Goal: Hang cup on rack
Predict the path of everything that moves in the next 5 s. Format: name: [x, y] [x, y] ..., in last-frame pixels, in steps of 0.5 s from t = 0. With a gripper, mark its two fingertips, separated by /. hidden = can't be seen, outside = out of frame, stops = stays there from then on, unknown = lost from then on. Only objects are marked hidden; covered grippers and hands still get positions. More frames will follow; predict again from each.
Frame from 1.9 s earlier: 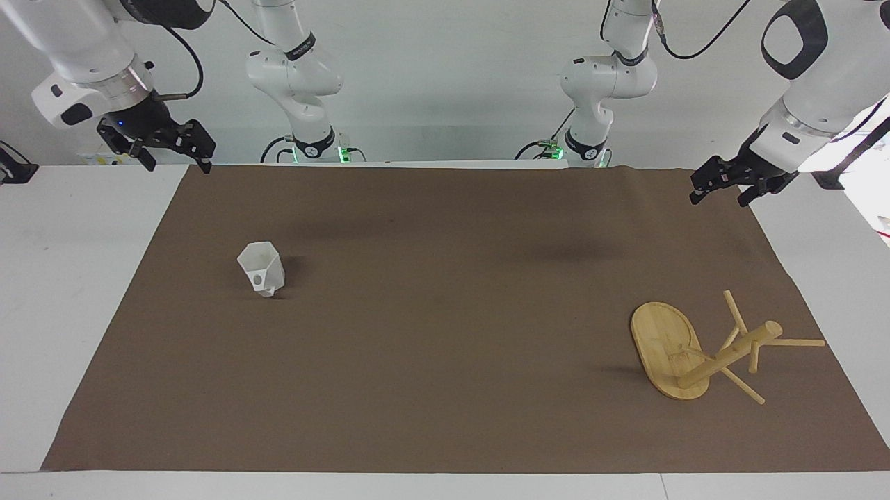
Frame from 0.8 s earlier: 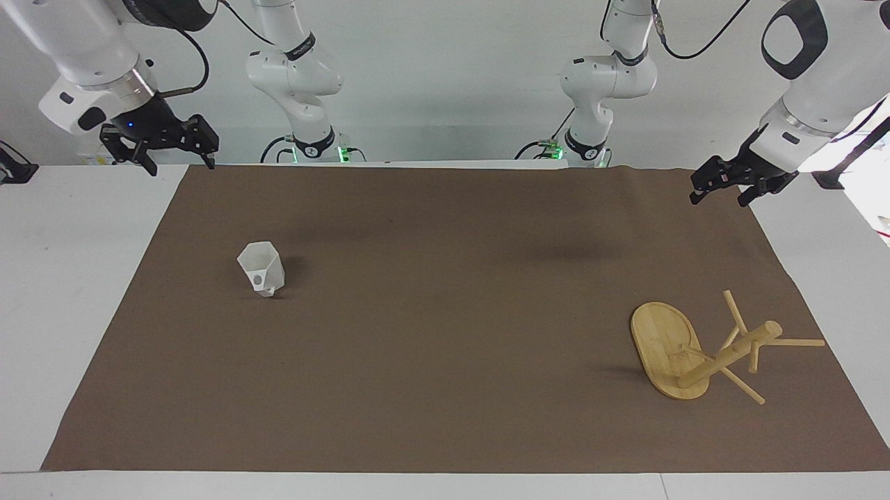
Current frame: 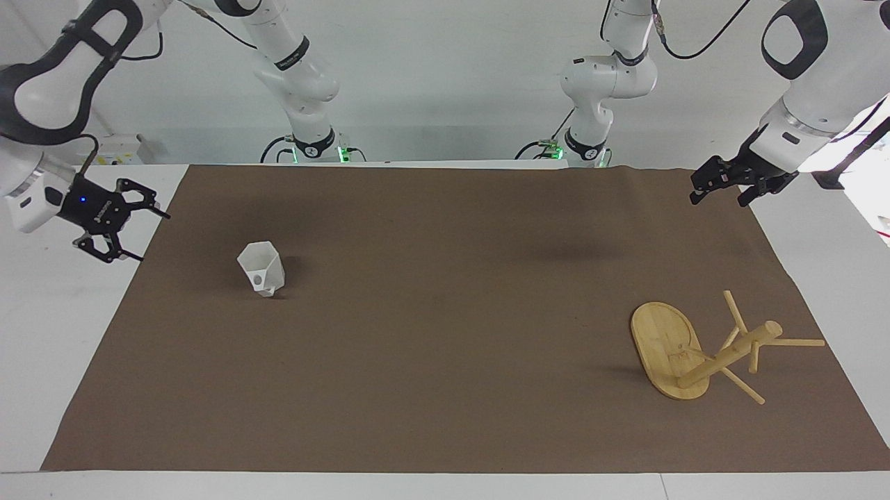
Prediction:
white faceted cup: [261, 268] [261, 268] [261, 268] [261, 268] [263, 269] [266, 271] [268, 270] [296, 279] [415, 285] [486, 271] [509, 268]
robot's left gripper: [697, 200]/[741, 201] [697, 200]/[741, 201] [695, 200]/[740, 202] [695, 200]/[740, 202] [696, 200]/[741, 201] [696, 200]/[741, 201] [696, 200]/[741, 201] [697, 200]/[741, 201] [637, 209]/[680, 203] [541, 216]/[583, 207] [516, 246]/[555, 234]
robot's right gripper: [143, 260]/[167, 222] [193, 288]/[205, 252] [230, 298]/[238, 264] [246, 295]/[252, 261] [255, 293]/[261, 260] [269, 291]/[273, 258] [280, 288]/[284, 259] [308, 294]/[310, 267] [428, 309]/[431, 278] [497, 294]/[498, 263] [517, 289]/[521, 260]

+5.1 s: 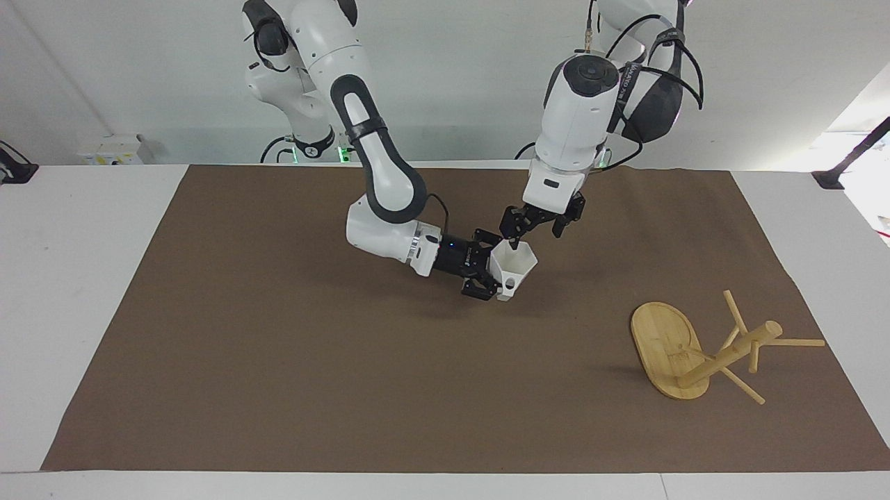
white faceted cup: [512, 268] [510, 271] [509, 272] [510, 283] [536, 302] [570, 293] [608, 302] [634, 323] [649, 338] [664, 346] [673, 353]
robot's left gripper: [516, 247]/[555, 236] [517, 261]/[541, 252] [527, 261]/[528, 260] [527, 267]/[529, 266] [549, 293]/[551, 293] [584, 279]/[584, 279] [608, 279]/[608, 280] [639, 309]/[639, 309] [655, 319]/[656, 319] [666, 329]/[666, 328] [676, 334]/[677, 333]
robot's right gripper: [516, 290]/[520, 260] [515, 291]/[519, 261] [514, 292]/[519, 262] [497, 303]/[504, 265] [371, 335]/[383, 295] [281, 315]/[299, 275] [205, 258]/[239, 221] [168, 178]/[219, 160] [173, 150]/[226, 147] [170, 155]/[222, 154] [167, 154]/[218, 154]

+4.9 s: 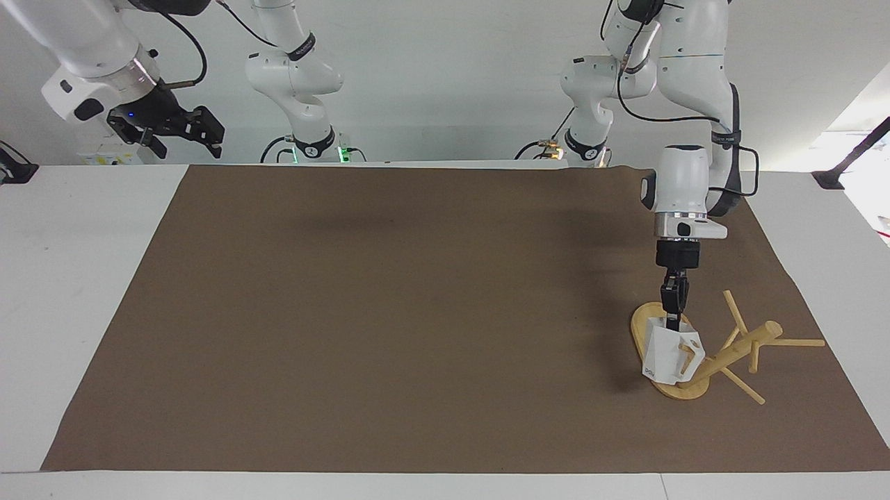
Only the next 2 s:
white faceted cup: [672, 351] [684, 365] stops
robot's left gripper: [675, 332]/[676, 332] [683, 337]/[688, 326] [670, 291]/[682, 269] [681, 232]/[715, 213] [714, 191]/[762, 190]

